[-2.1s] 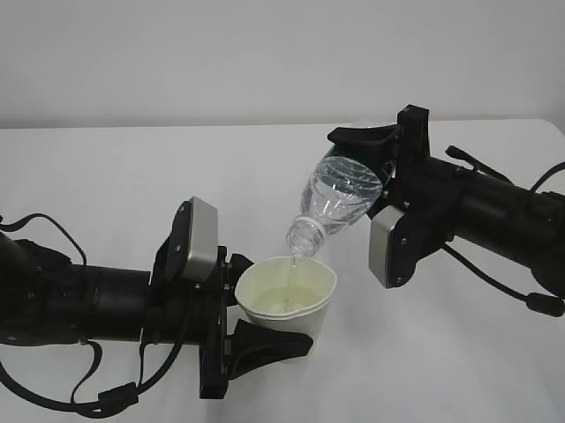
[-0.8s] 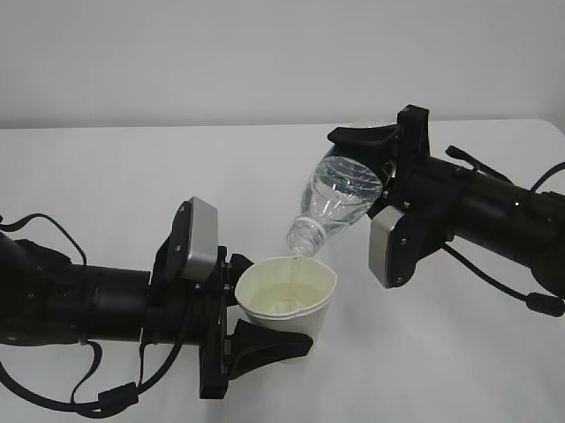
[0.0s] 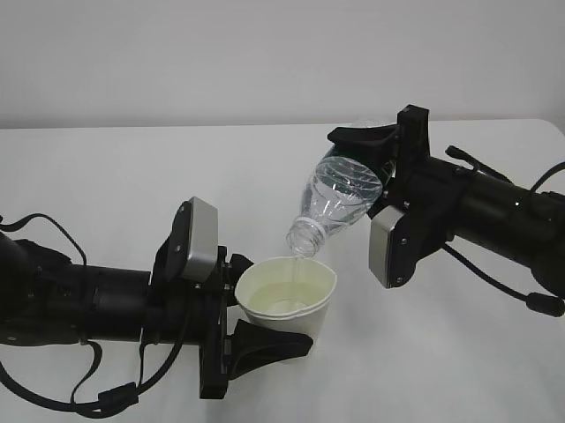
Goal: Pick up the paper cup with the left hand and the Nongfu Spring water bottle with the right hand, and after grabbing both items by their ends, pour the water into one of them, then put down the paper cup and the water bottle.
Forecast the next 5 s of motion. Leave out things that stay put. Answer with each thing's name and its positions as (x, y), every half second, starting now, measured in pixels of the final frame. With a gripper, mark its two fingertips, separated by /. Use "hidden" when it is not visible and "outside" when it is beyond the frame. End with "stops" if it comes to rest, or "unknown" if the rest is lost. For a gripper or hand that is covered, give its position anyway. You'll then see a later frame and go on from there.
clear water bottle with green label: (345, 183) (345, 183) (345, 184) (345, 185) (345, 185) (345, 185) (345, 184) (346, 179) (346, 175) (347, 170) (354, 158)
robot's right gripper: (336, 166)/(336, 134) (336, 166)/(336, 134) (336, 166)/(336, 134) (337, 166)/(336, 135) (337, 165)/(336, 134) (337, 165)/(335, 134) (336, 165)/(336, 133) (335, 166)/(337, 132) (331, 168)/(335, 133) (334, 163)/(341, 127) (341, 155)/(352, 119)

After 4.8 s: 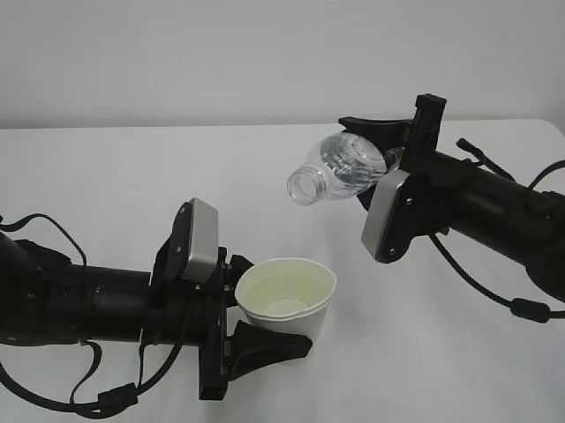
clear water bottle with green label: (351, 163) (356, 152) (364, 143) (375, 129) (389, 116) (403, 102) (417, 91) (441, 86) (470, 84) (472, 95) (469, 109)
robot's right gripper: (338, 158)/(347, 122) (343, 153)/(357, 116) (347, 148)/(364, 113) (354, 141)/(376, 108) (363, 134)/(389, 104) (375, 126)/(404, 101) (388, 119)/(420, 98) (409, 116)/(443, 99) (440, 112)/(477, 101) (441, 115)/(478, 104) (438, 123)/(475, 115)

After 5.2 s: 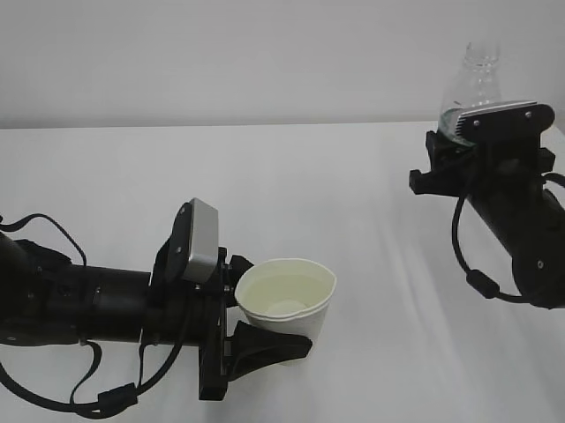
white paper cup: (286, 308) (286, 308) (286, 308) (282, 281) (263, 255) (245, 229) (223, 204) (188, 189) (156, 179) (119, 169) (83, 160)
clear water bottle with green label: (468, 115) (460, 134) stops
robot's left gripper: (297, 300)/(306, 343) (298, 301)/(306, 344) (298, 301)/(306, 344) (291, 274)/(305, 310) (279, 246)/(298, 273) (267, 227)/(289, 250) (229, 205)/(252, 222) (190, 190)/(214, 204) (162, 182)/(187, 194) (123, 173)/(152, 181) (83, 167)/(115, 171)
robot's right gripper: (433, 142)/(468, 135) (427, 160)/(461, 154) stops

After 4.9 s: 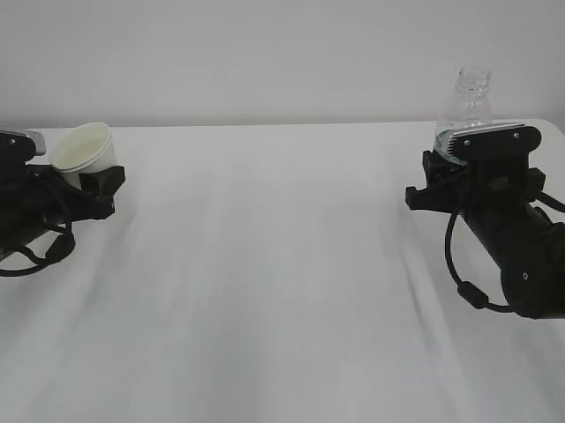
white paper cup: (87, 160) (64, 155) (33, 153) (37, 165) (43, 179) (49, 190) (53, 195) (53, 195) (56, 198) (58, 202) (59, 203)
robot's left gripper: (89, 168)/(120, 172) (61, 164)/(95, 167) (32, 163)/(66, 164) (37, 174)/(69, 175) (42, 189)/(74, 190) (48, 199)/(79, 201) (52, 201)/(83, 203) (53, 201)/(83, 203) (52, 200)/(87, 203) (47, 198)/(89, 202) (45, 218)/(87, 221)

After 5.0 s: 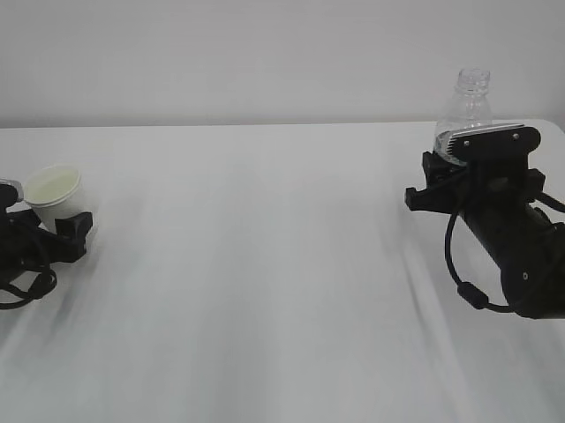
clear water bottle with green label: (463, 137) (463, 137) (463, 137) (463, 137) (463, 137) (453, 145) (436, 159) (431, 169) (431, 174) (434, 177) (439, 181)
robot's left gripper: (45, 216)/(87, 219) (37, 238)/(80, 241) (42, 240)/(84, 246) (75, 237)/(112, 250) (124, 237)/(157, 256) (144, 234)/(176, 256) stops
robot's right gripper: (430, 162)/(464, 156) (430, 162)/(464, 156) (430, 162)/(464, 156) (430, 162)/(464, 156) (430, 162)/(464, 156) (422, 166)/(455, 160) (409, 178)/(439, 173) (406, 185)/(436, 180) (400, 183)/(439, 176) (402, 189)/(441, 182) (406, 200)/(446, 194)

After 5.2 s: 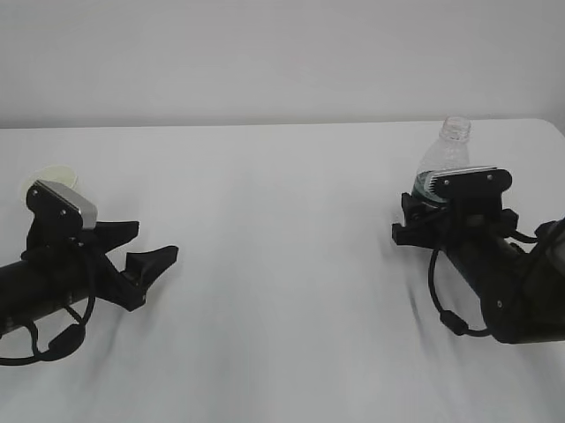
robot's left gripper: (142, 233)/(173, 253) (139, 232)/(171, 251) (139, 232)/(171, 251) (145, 231)/(176, 252) (140, 210)/(172, 232) (91, 153)/(131, 168) (25, 91)/(74, 101) outside/(26, 60) outside outside outside
robot's right gripper: (408, 202)/(449, 196) (410, 209)/(452, 203) (421, 214)/(468, 207) (430, 221)/(478, 213) (432, 224)/(481, 215) (442, 202)/(494, 194) (458, 171)/(514, 162) (476, 149)/(535, 140) (491, 134)/(553, 123) (513, 116)/outside (552, 97)/outside

